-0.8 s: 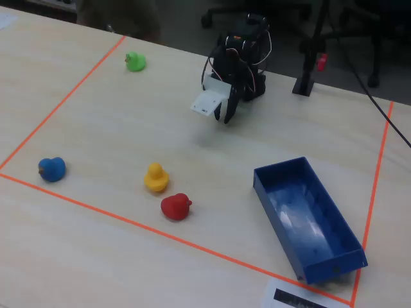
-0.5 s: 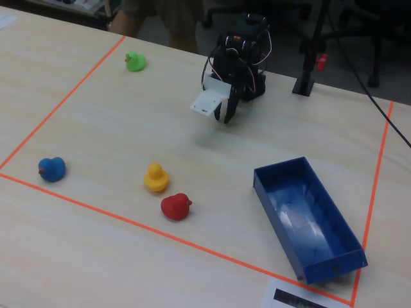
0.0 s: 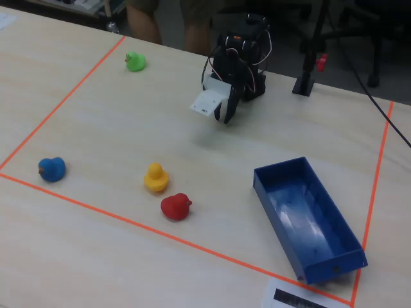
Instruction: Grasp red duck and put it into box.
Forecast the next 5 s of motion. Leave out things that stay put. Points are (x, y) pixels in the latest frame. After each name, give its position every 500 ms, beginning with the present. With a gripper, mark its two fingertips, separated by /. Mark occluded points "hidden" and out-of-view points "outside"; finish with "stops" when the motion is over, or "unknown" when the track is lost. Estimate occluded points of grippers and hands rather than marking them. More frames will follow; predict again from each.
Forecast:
red duck: (176, 207) (176, 207) (176, 207) (176, 207) (176, 207) (176, 207) (176, 207) (176, 207) (176, 207) (176, 207) (173, 198)
gripper: (220, 122)/(223, 124) (220, 122)/(223, 124) (220, 122)/(223, 124) (220, 122)/(220, 122) (213, 111)/(216, 112) (183, 109)/(203, 114) (192, 149)/(214, 155) (175, 183)/(197, 190) (163, 194)/(184, 202) (166, 203)/(186, 210) (171, 199)/(175, 200)

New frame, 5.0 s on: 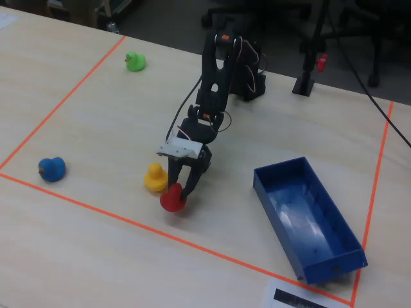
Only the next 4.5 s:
red duck: (173, 198) (276, 162) (290, 188) (304, 215) (319, 241) (311, 240) (307, 239) stops
gripper: (171, 199)/(175, 200) (273, 164)/(277, 164) (309, 179)/(313, 179) (318, 193)/(340, 196) (249, 147)/(249, 147) (218, 96)/(218, 96) (213, 121)/(213, 121) (223, 129)/(223, 129) (223, 123)/(225, 124) (222, 123)/(225, 125)

